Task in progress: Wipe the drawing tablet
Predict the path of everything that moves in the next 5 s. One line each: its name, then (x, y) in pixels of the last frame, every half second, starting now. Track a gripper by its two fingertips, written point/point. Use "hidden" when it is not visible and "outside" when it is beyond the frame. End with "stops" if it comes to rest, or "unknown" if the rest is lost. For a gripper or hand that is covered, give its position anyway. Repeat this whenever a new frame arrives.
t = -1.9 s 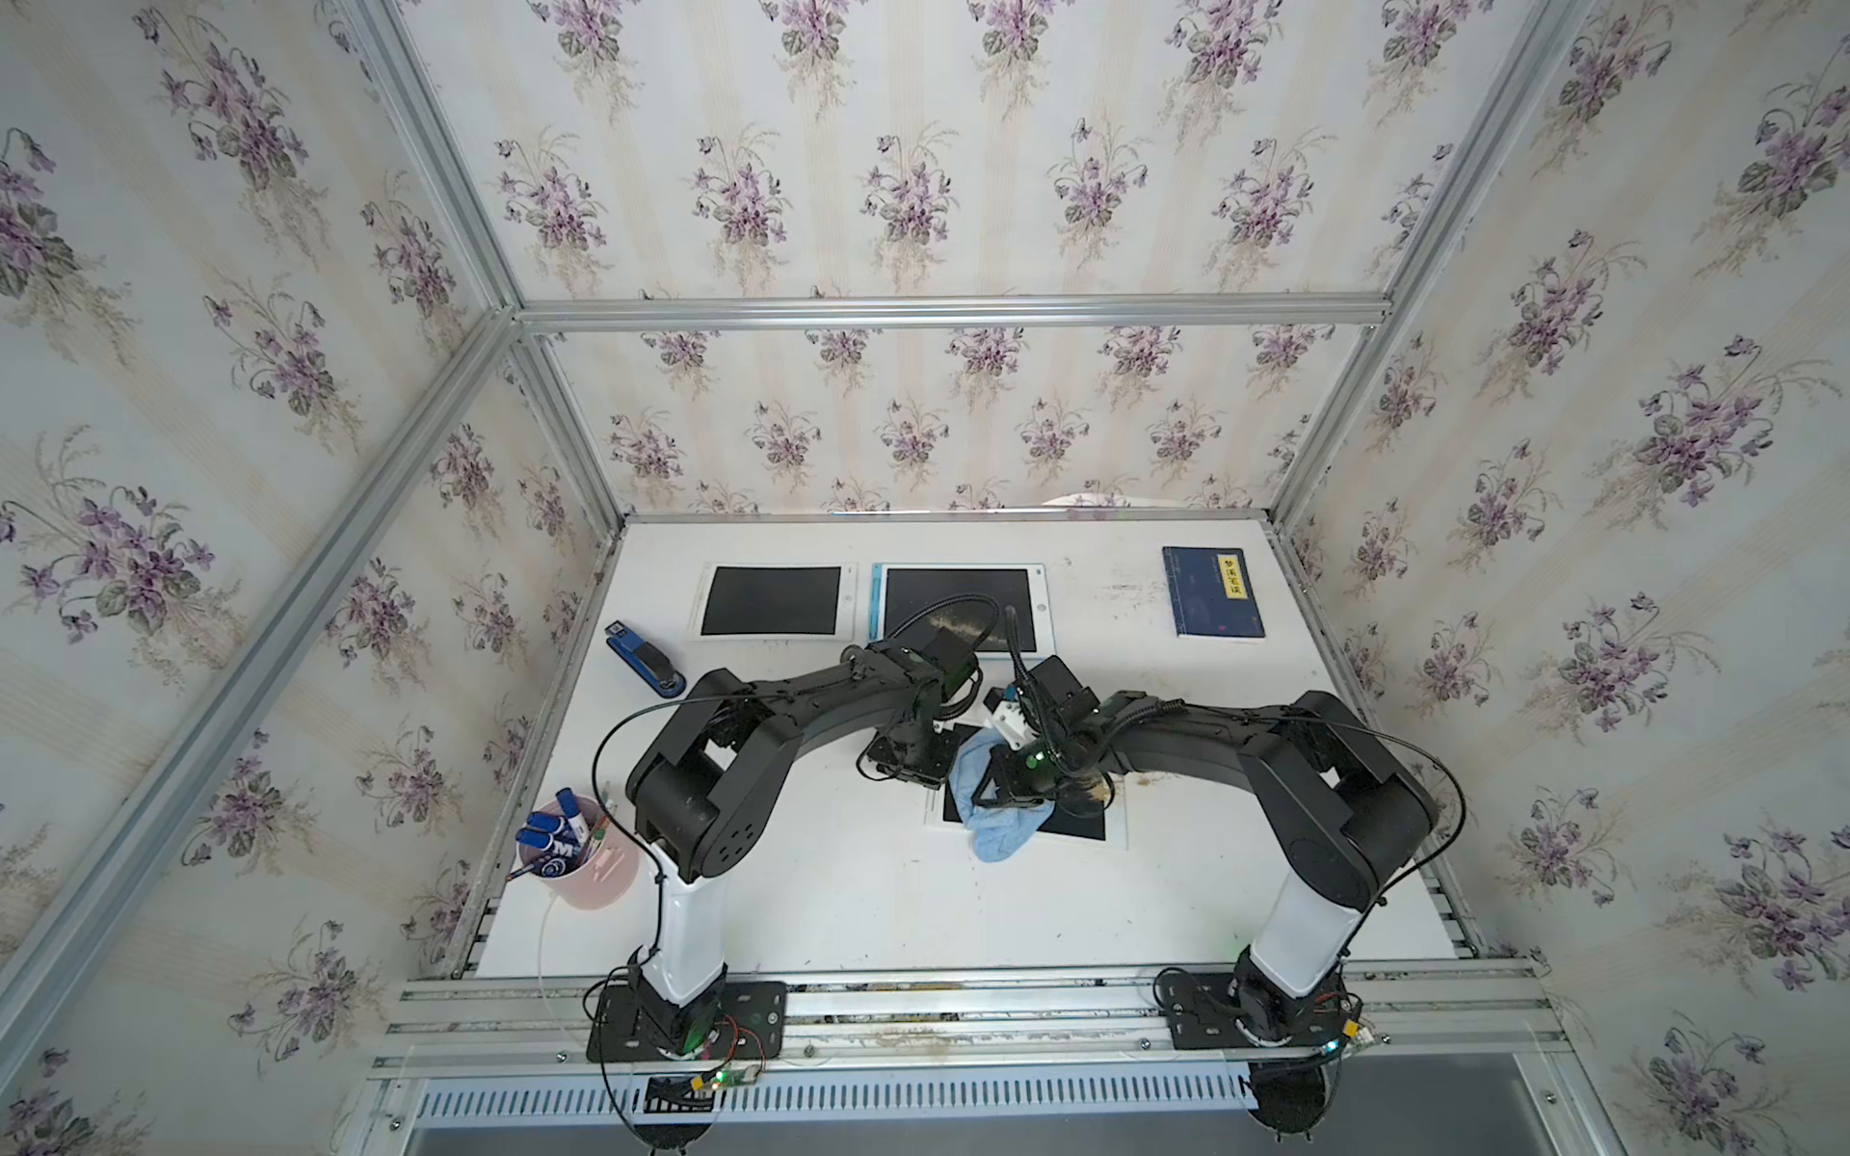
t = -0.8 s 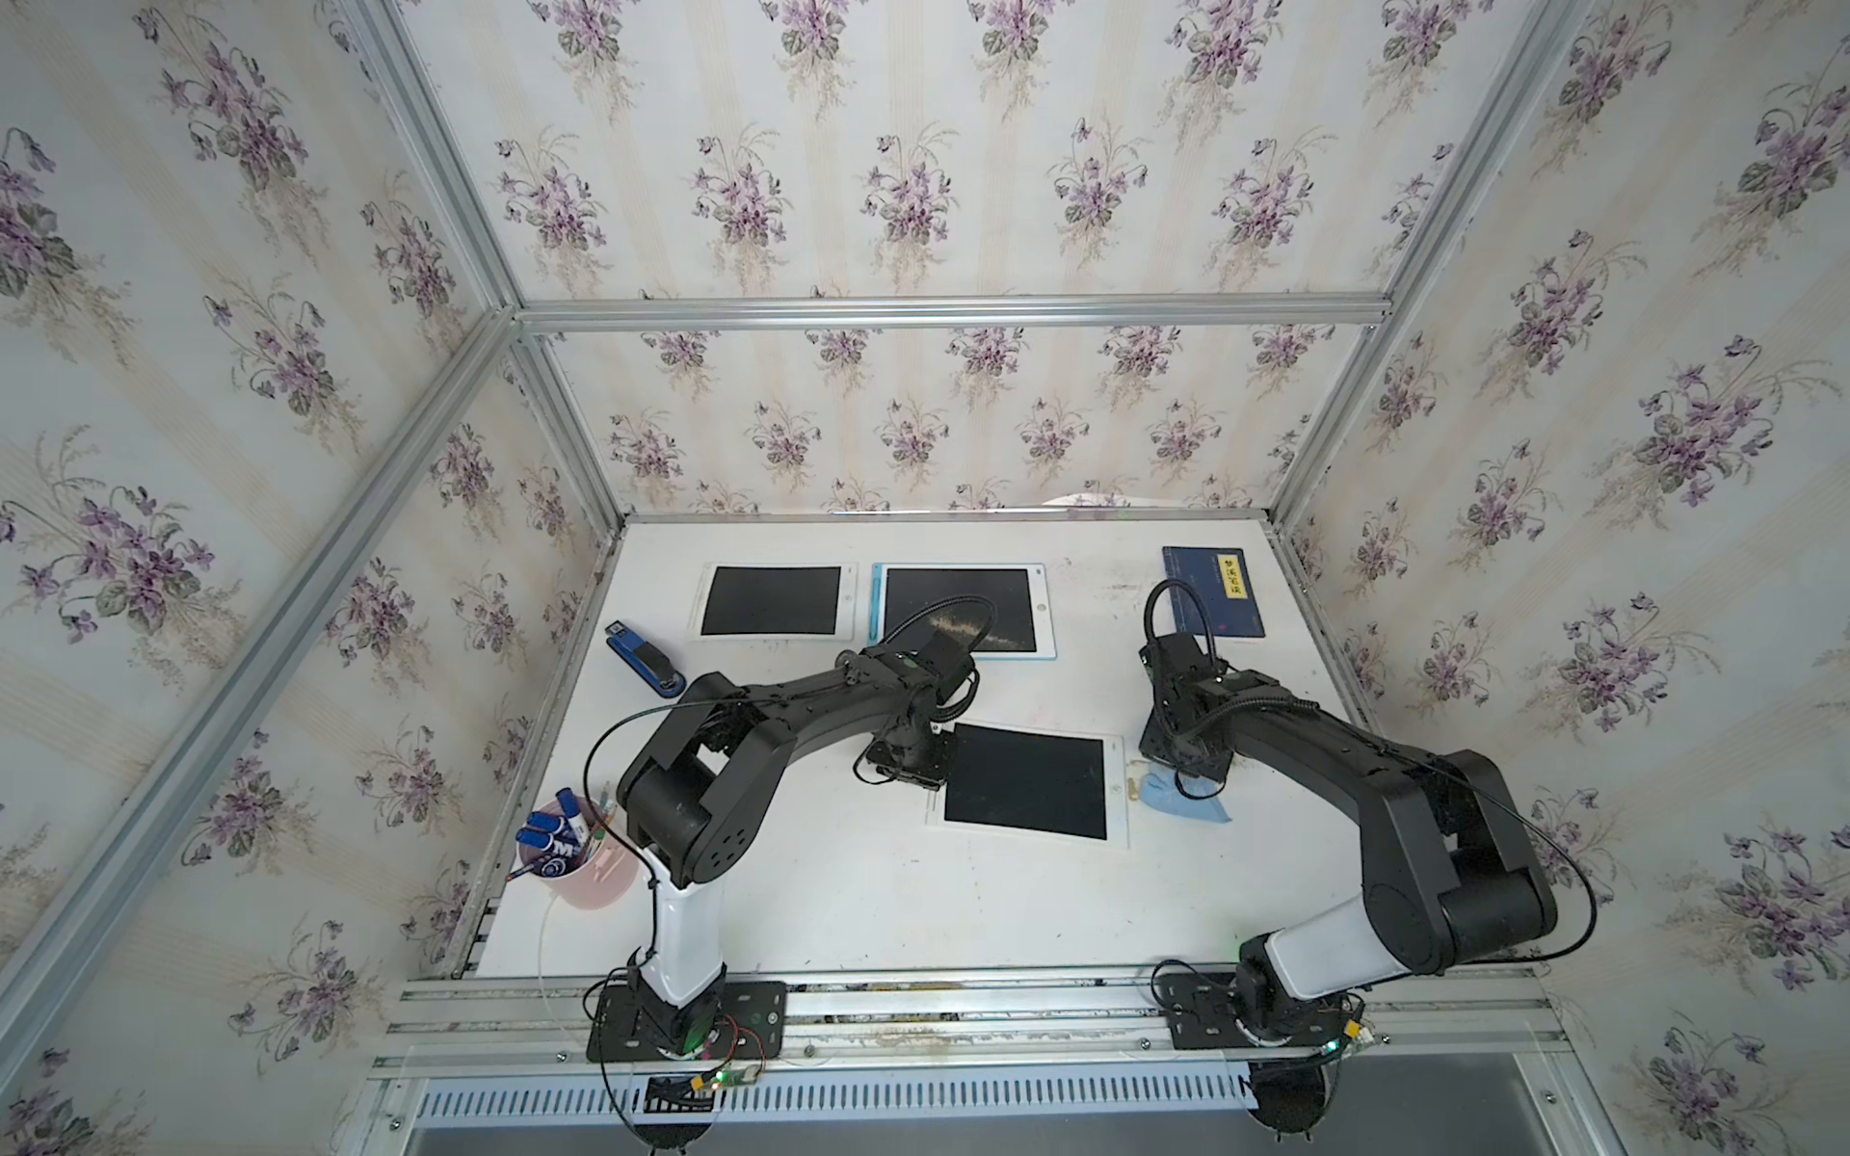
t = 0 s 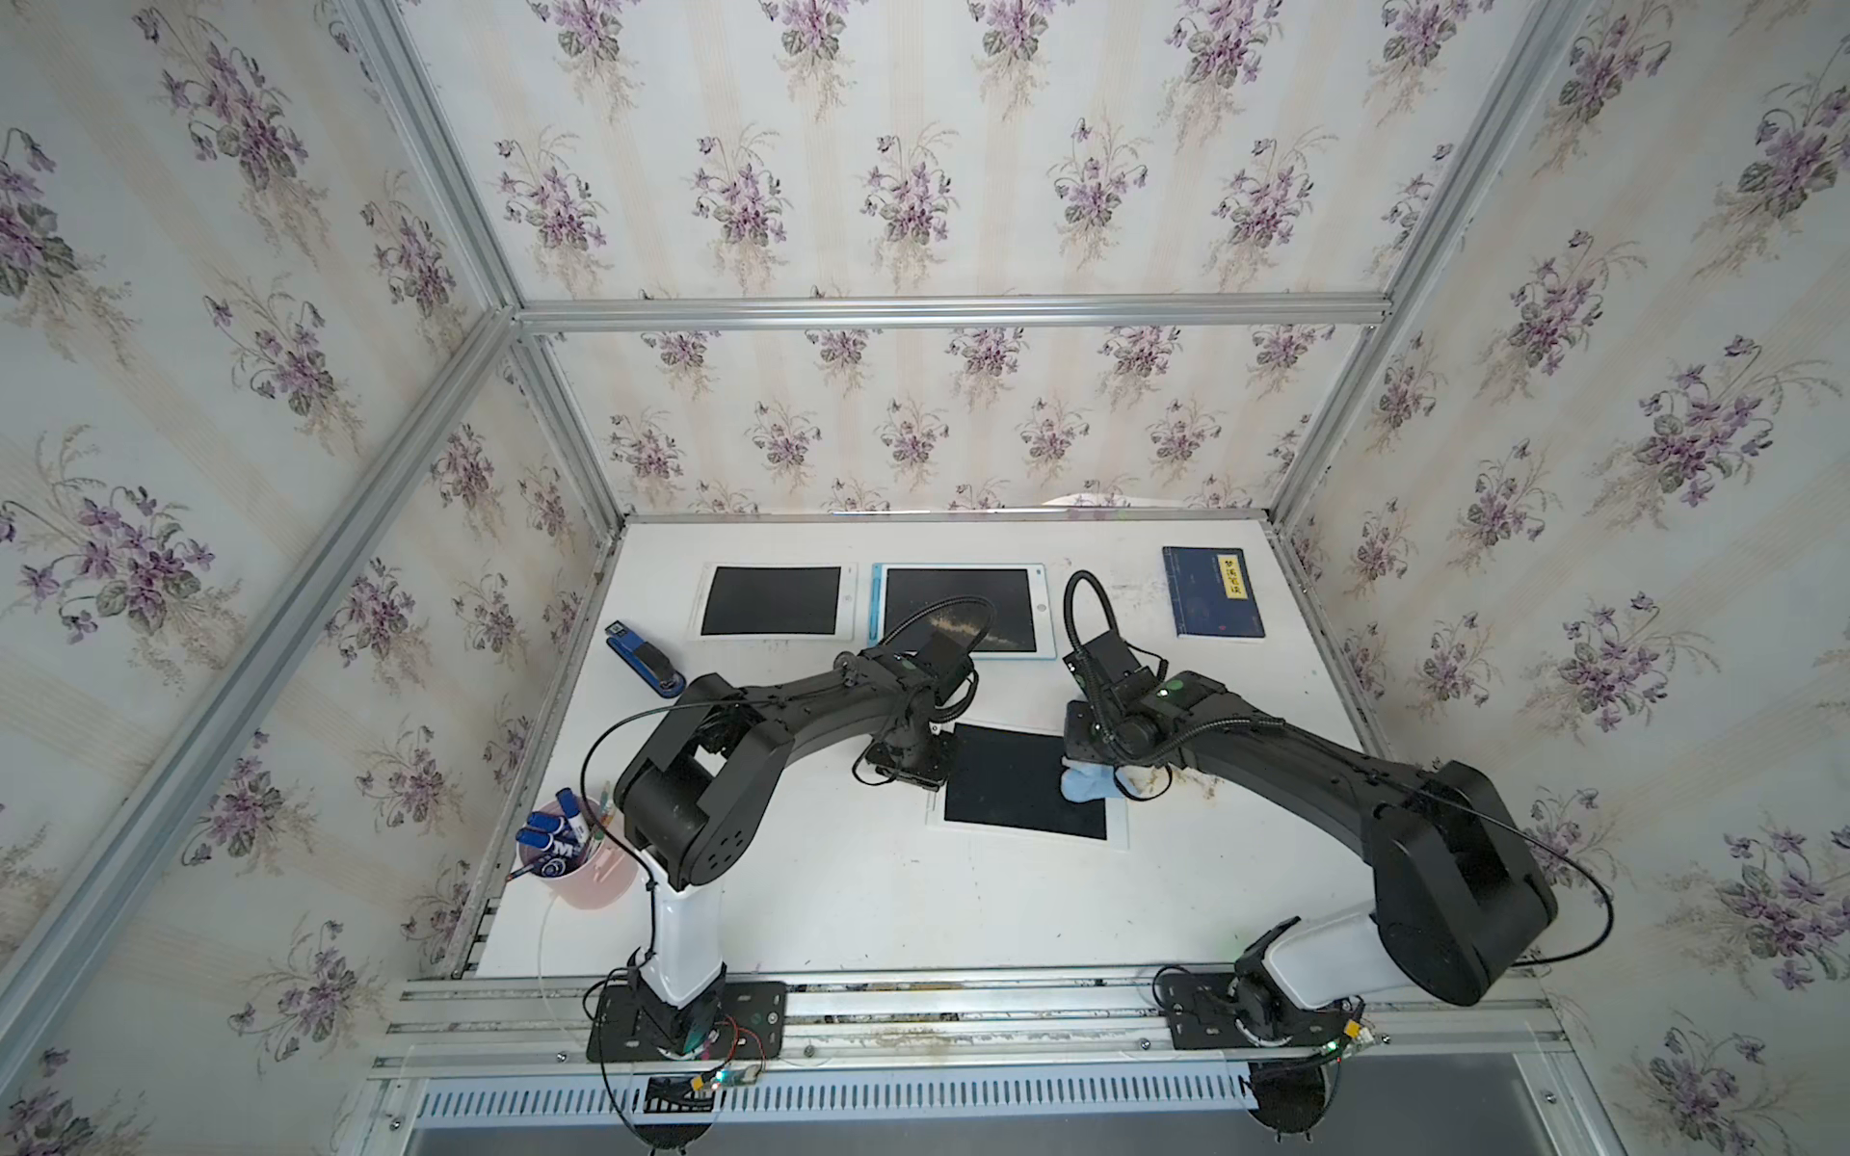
light blue cloth: (1093, 772) (1159, 761) (1131, 763) (1090, 788) (1106, 789) (1156, 770) (1139, 775) (1113, 757) (1129, 709) (1127, 676) (1116, 676)
robot's left gripper: (906, 781)/(932, 789) (905, 782)/(931, 790) (906, 779)/(932, 787) (905, 779)/(931, 788) (904, 780)/(930, 788) (904, 779)/(930, 787) (896, 751)/(937, 764) (955, 741)/(991, 744) (1026, 739)/(1051, 718) (1100, 716)/(1116, 680) (1118, 708)/(1131, 669)
robot's right gripper: (1086, 738)/(1091, 738) (1163, 720)/(1169, 722) (1125, 722)/(1130, 723) (1073, 759)/(1078, 758) (1082, 766)/(1087, 765) (1146, 732)/(1151, 732) (1122, 741)/(1127, 741) (1100, 725)/(1105, 726) (1123, 701)/(1128, 702) (1119, 673)/(1123, 674) (1092, 683)/(1096, 683)

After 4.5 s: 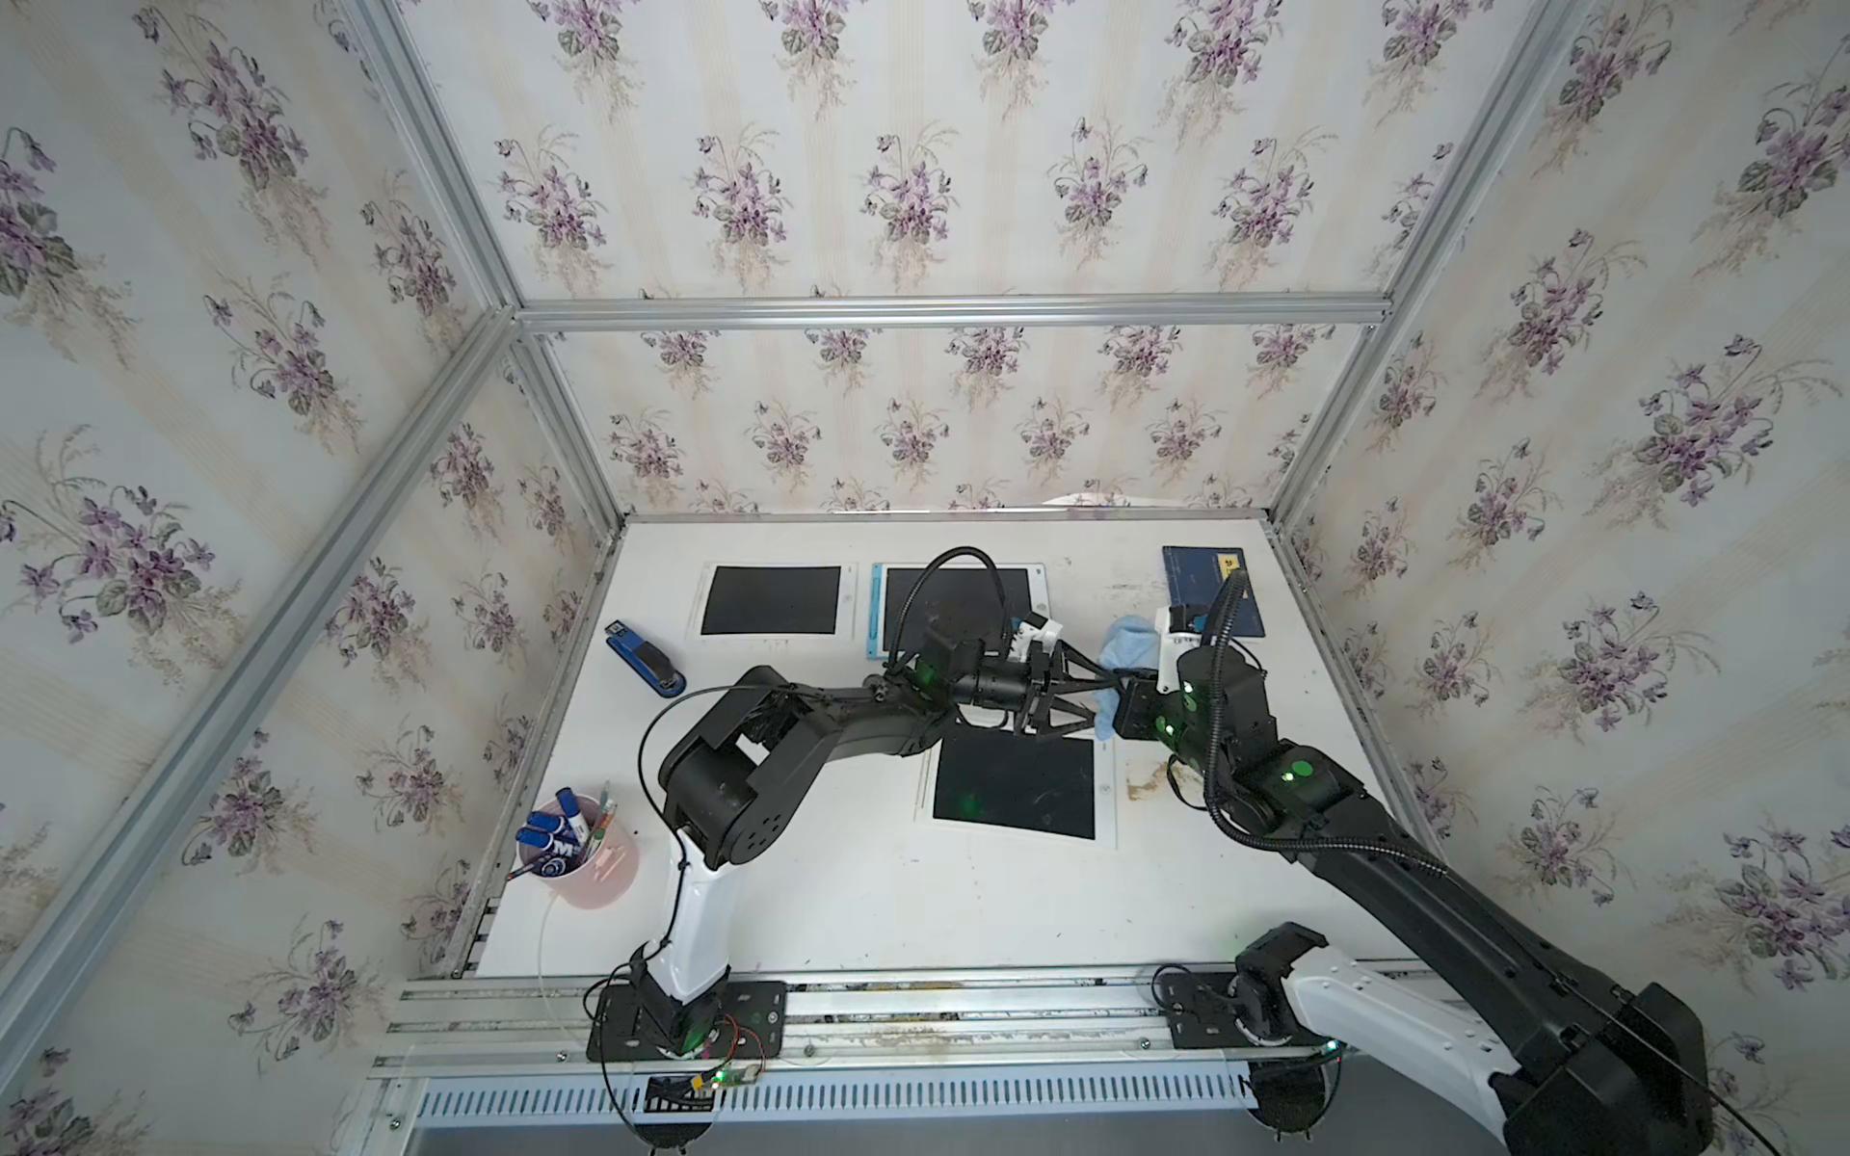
light blue cloth: (1127, 676) (1116, 676) (1104, 676) (1099, 673) (1090, 668) (1096, 672) (1101, 667) (1087, 685) (1058, 719) (1029, 752) (1016, 780)
robot's left gripper: (1100, 716)/(1116, 680) (1118, 708)/(1131, 669) (1122, 685)/(1124, 662) (1108, 681)/(1110, 674) (1112, 680)/(1113, 674) (1112, 682)/(1113, 676) (1119, 677)/(1119, 671) (1108, 697)/(1115, 663) (1008, 683)/(1043, 672) (901, 774)/(945, 782) (892, 779)/(933, 793)
robot's right gripper: (1119, 673)/(1123, 674) (1092, 683)/(1096, 683) (1078, 673)/(1089, 673) (1124, 642)/(1183, 652) (1118, 647)/(1147, 672) (1108, 655)/(1111, 681) (1106, 655)/(1105, 675) (1112, 638)/(1112, 640) (1144, 631)/(1147, 633) (1028, 739)/(1032, 739) (1010, 769)/(1014, 769)

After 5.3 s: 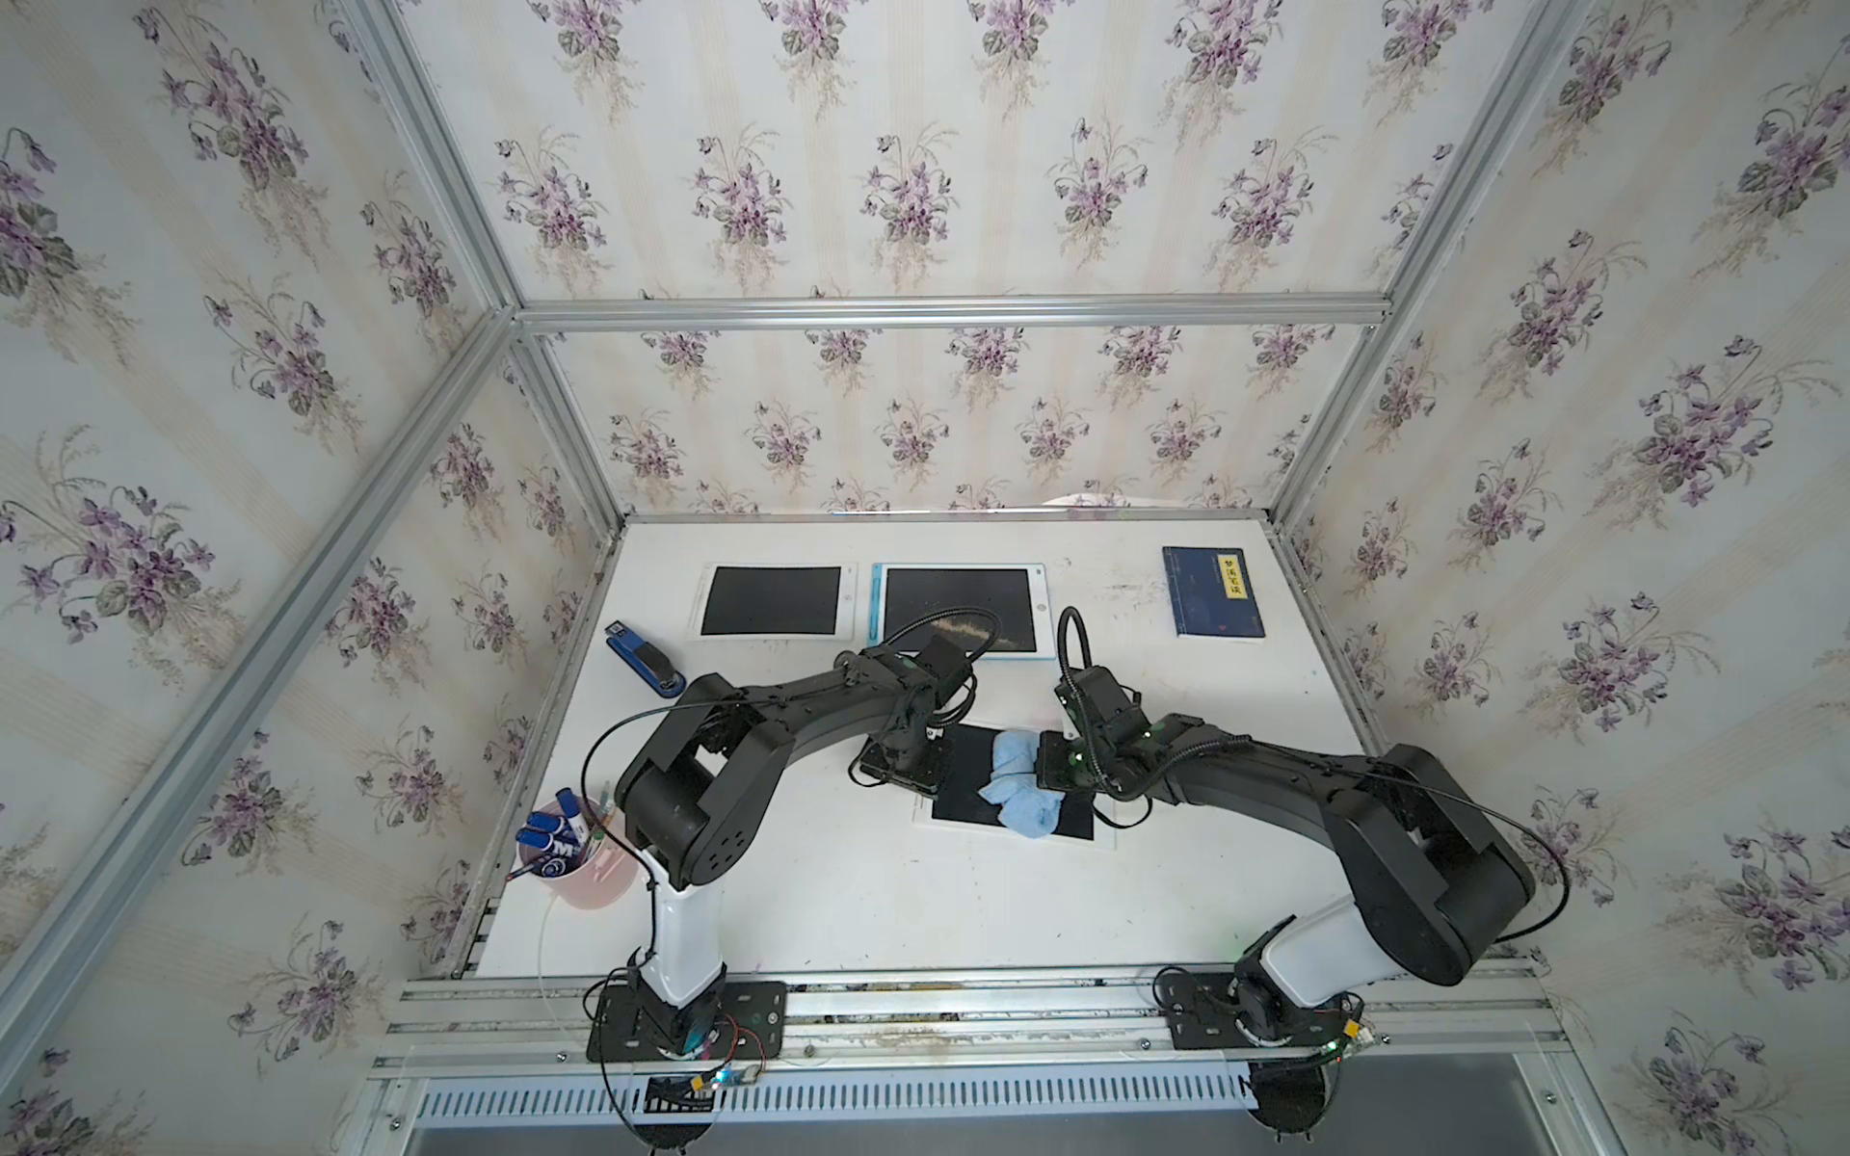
light blue cloth: (1023, 783) (1116, 766) (989, 772) (1031, 767) (1067, 748) (1086, 745) (990, 750) (980, 735) (982, 753) (1066, 755) (1027, 754)
robot's right gripper: (1040, 767)/(1044, 767) (1139, 727)/(1145, 728) (994, 748)/(998, 748) (1138, 741)/(1143, 742) (1029, 747)/(1033, 747) (1093, 706)/(1097, 707) (986, 721)/(990, 721) (1017, 693)/(1021, 695) (1017, 715)/(1022, 716) (1067, 759)/(1071, 761) (1064, 739)/(1069, 740)

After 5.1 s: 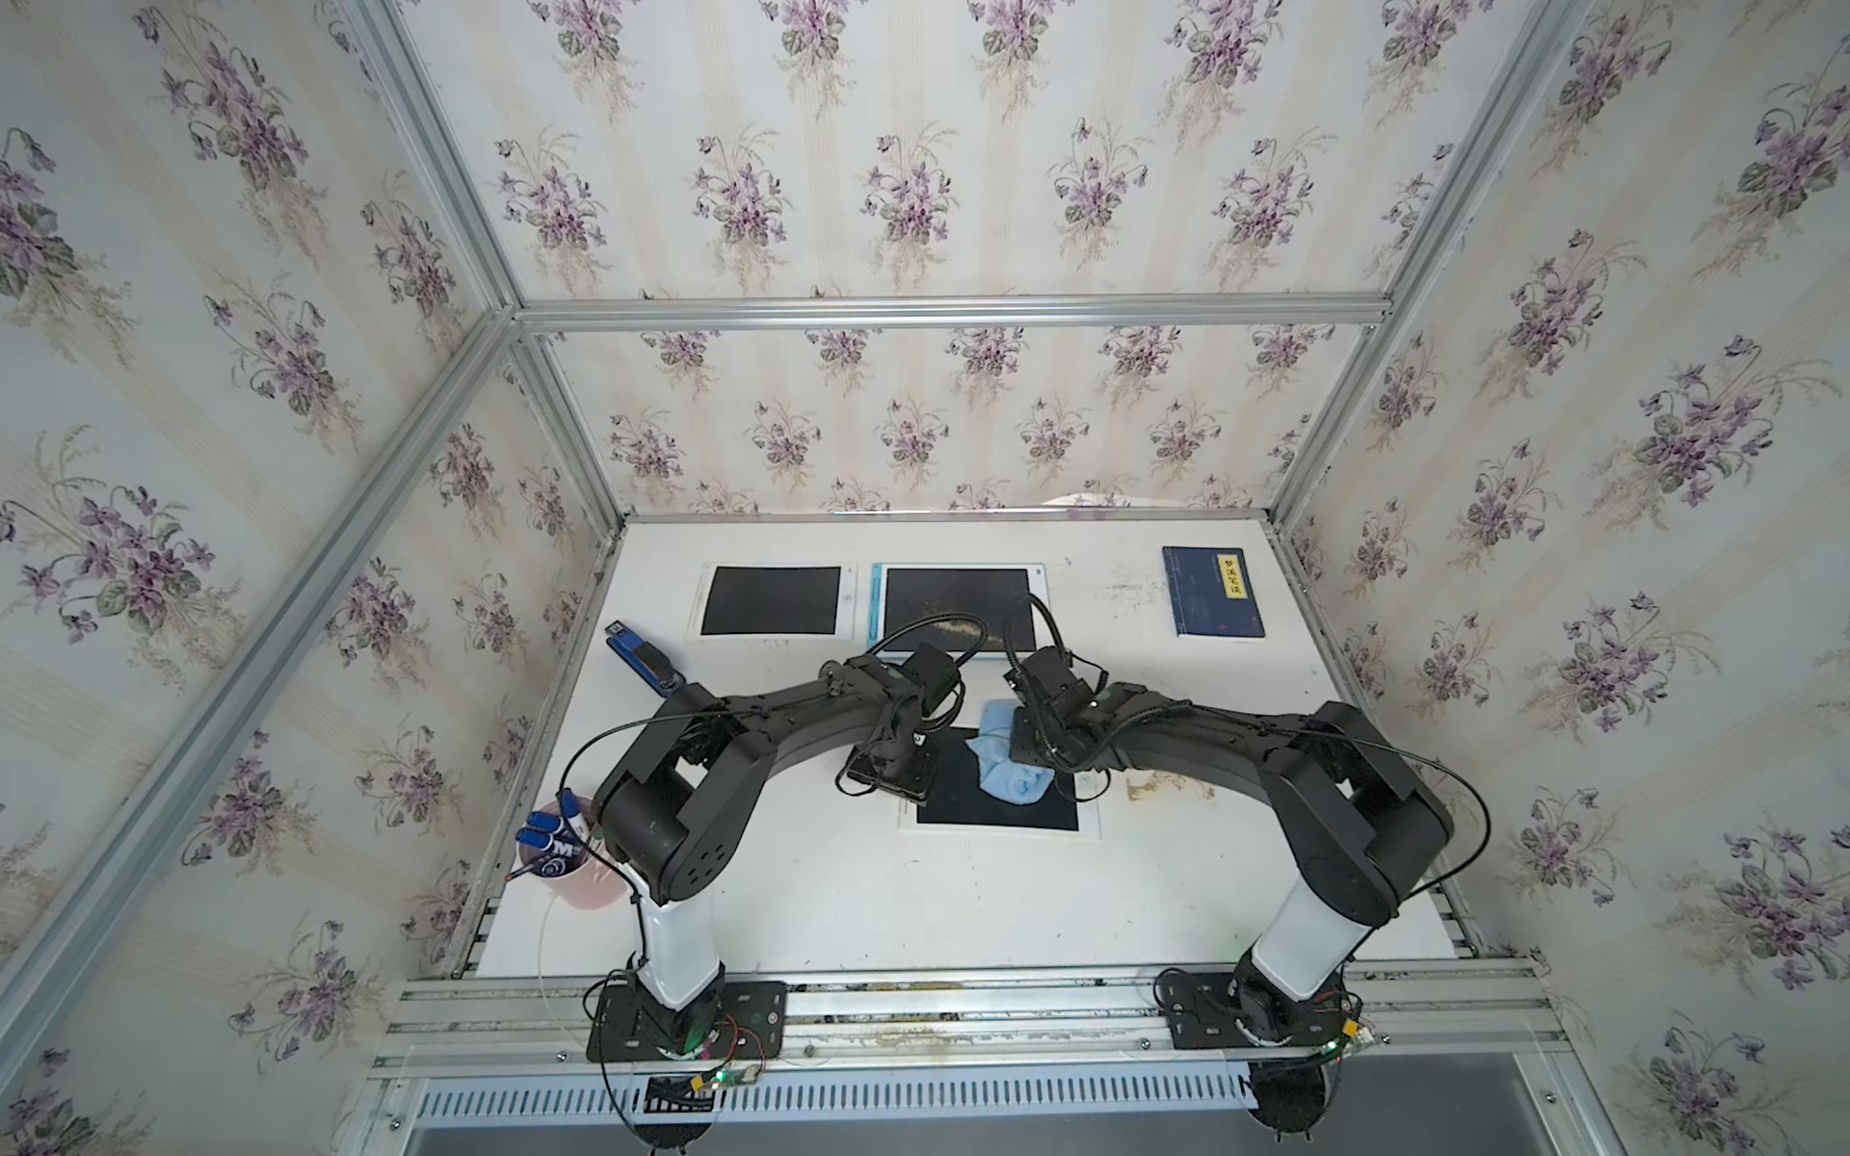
light blue cloth: (1012, 754) (1023, 744) (1104, 695) (1161, 642) (1172, 634) (1184, 631) (1195, 635) stops
robot's left gripper: (881, 781)/(921, 796) (880, 781)/(920, 795) (875, 779)/(916, 793) (876, 736)/(923, 747) (869, 733)/(911, 728) (861, 738)/(900, 727) (866, 769)/(901, 754) (872, 779)/(906, 762) (898, 786)/(925, 769) (888, 784)/(915, 766) (903, 763)/(914, 752)
robot's right gripper: (1030, 744)/(1035, 744) (998, 758)/(1003, 759) (1121, 706)/(1125, 708) (1213, 639)/(1216, 642) (1214, 623)/(1219, 628) (1220, 590)/(1271, 639) (1089, 660)/(1133, 682) (1060, 730)/(1101, 748) (1033, 753)/(1062, 771) stops

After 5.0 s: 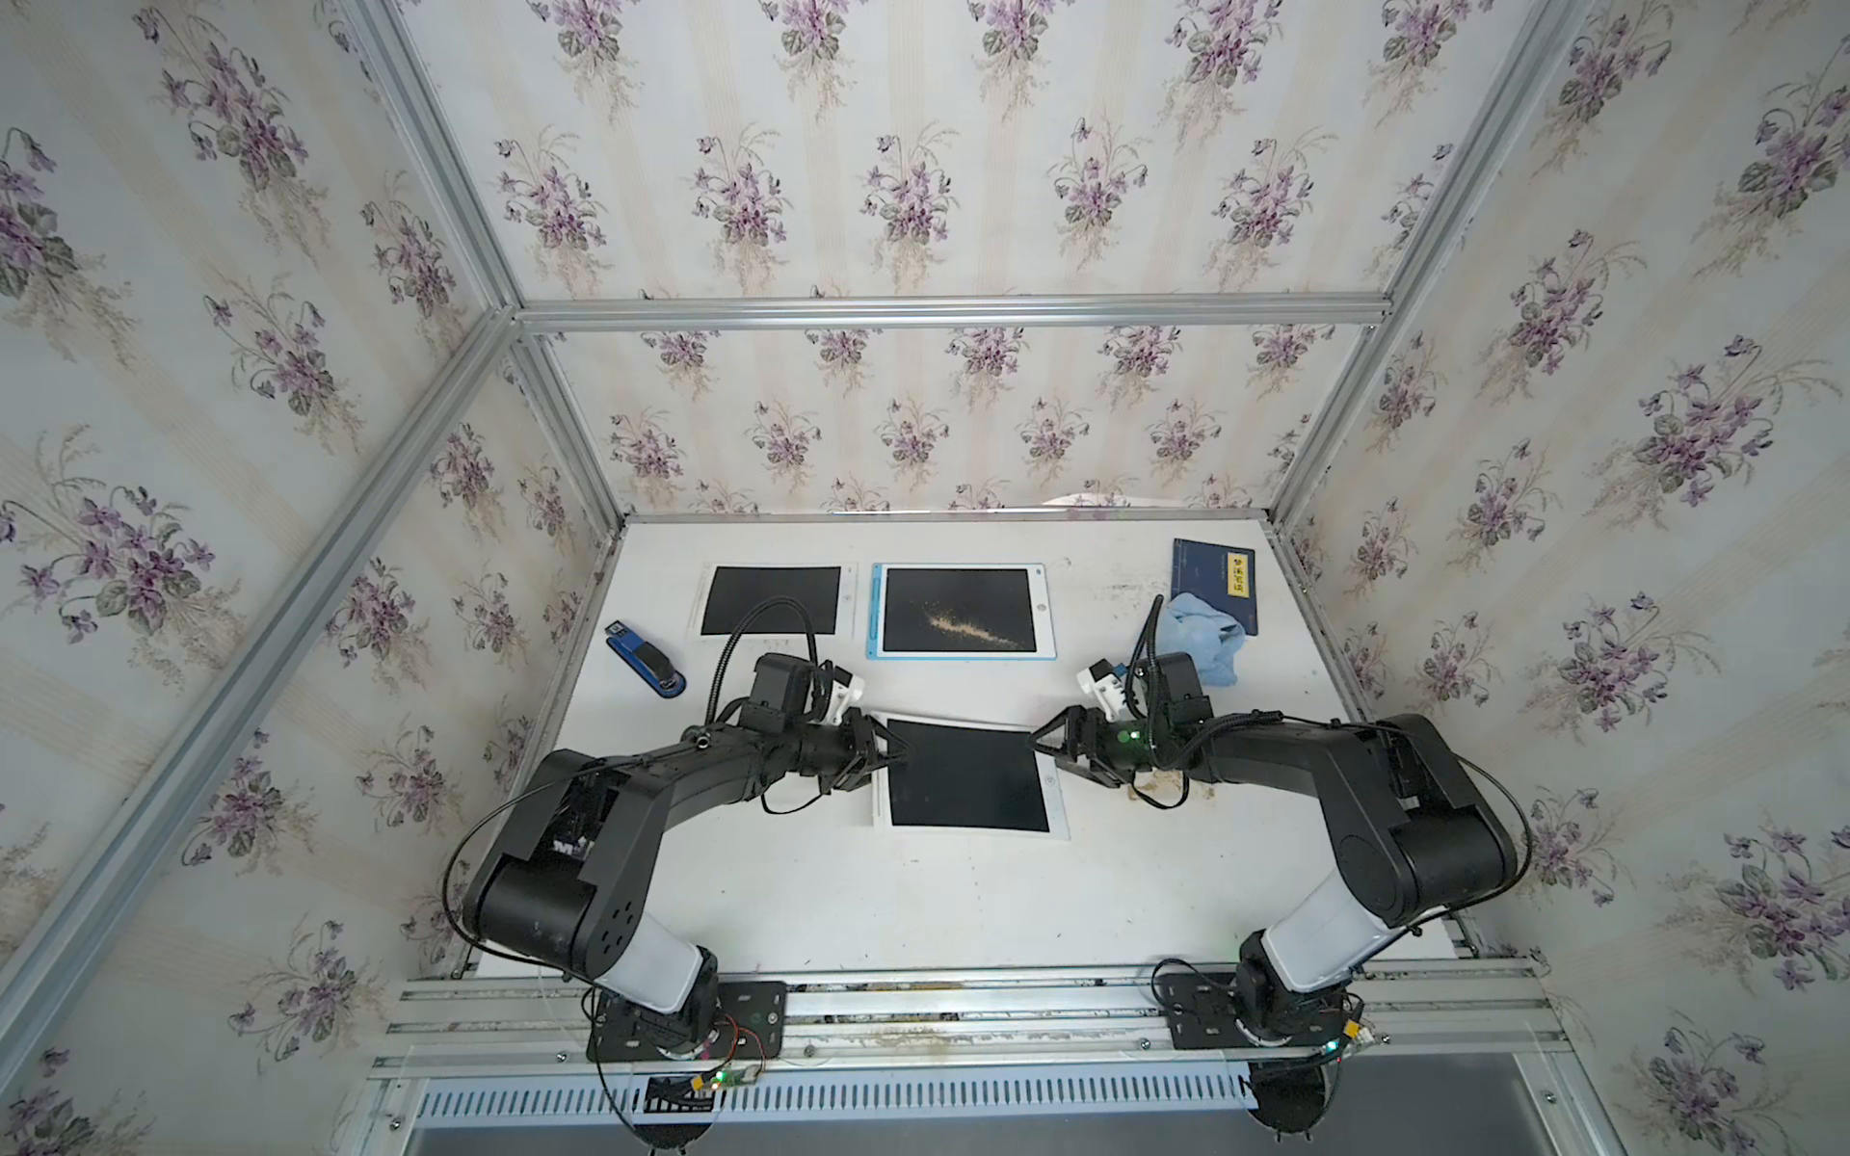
light blue cloth: (1200, 639) (1200, 639) (1200, 639) (1178, 641) (1171, 644) (1171, 644) (1107, 652) (997, 769) (1058, 756) (1015, 793) (995, 801)
white drawing tablet with black screen: (968, 775) (968, 769) (960, 711) (1003, 732) (1033, 783) (1021, 818) stops
robot's left gripper: (903, 763)/(914, 752) (910, 749)/(912, 747) (913, 691)/(916, 691) (986, 758)/(988, 763) (1002, 801)/(1002, 806) (992, 843)/(991, 847) (991, 869)/(989, 872) (997, 864)/(996, 866) stops
robot's right gripper: (1029, 749)/(1057, 768) (1034, 743)/(1062, 764) (1105, 641)/(1143, 669) (1181, 600)/(1235, 640) (1171, 640)/(1220, 678) (1179, 657)/(1186, 663) (1097, 641)/(1101, 642) (991, 808)/(995, 807) (1097, 741)/(1101, 742) (1017, 799)/(1021, 798) (1075, 740)/(1080, 740)

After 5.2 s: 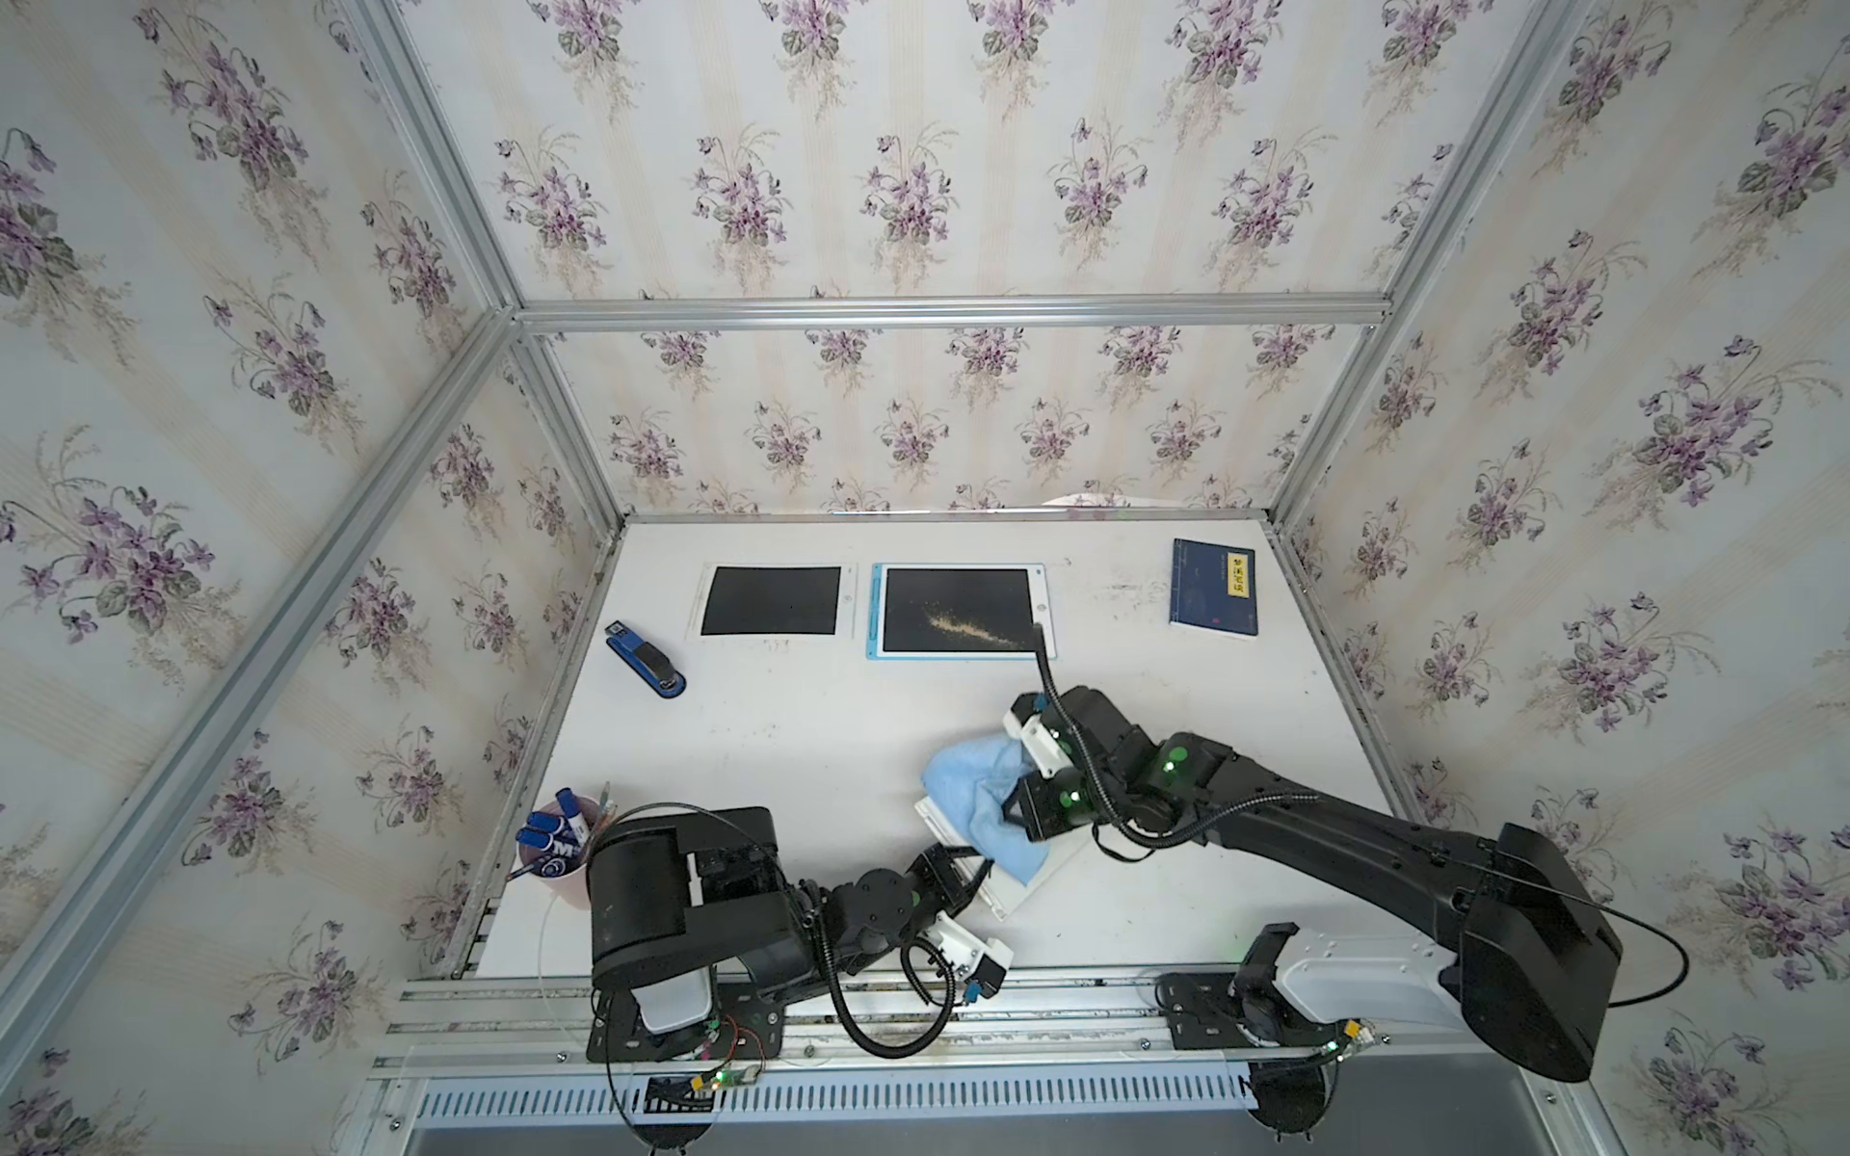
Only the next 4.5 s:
light blue cloth: (986, 803) (1003, 768) (1018, 753) (1036, 802) (1111, 798) (1168, 747) (1181, 686) (1178, 700) (1170, 710) (1090, 743)
white drawing tablet with black screen: (1020, 829) (1017, 820) (1013, 814) (1004, 817) (996, 781) (997, 747) (1016, 697) (1016, 689) (983, 773) (980, 803)
robot's left gripper: (993, 852)/(991, 854) (991, 850)/(989, 852) (990, 846)/(988, 848) (979, 858)/(977, 860) (984, 825)/(982, 827) (977, 802)/(976, 804) (997, 726)/(999, 731) (956, 739)/(961, 744) (945, 756)/(948, 758) (925, 787)/(927, 787)
robot's right gripper: (1006, 809)/(1010, 808) (1101, 753)/(1106, 753) (994, 810)/(999, 809) (1058, 809)/(1063, 810) (1141, 772)/(1146, 773) (1162, 729)/(1167, 730) (1232, 710)/(1237, 713) (1221, 699)/(1226, 702) (1184, 711)/(1188, 714) (1089, 743)/(1094, 744)

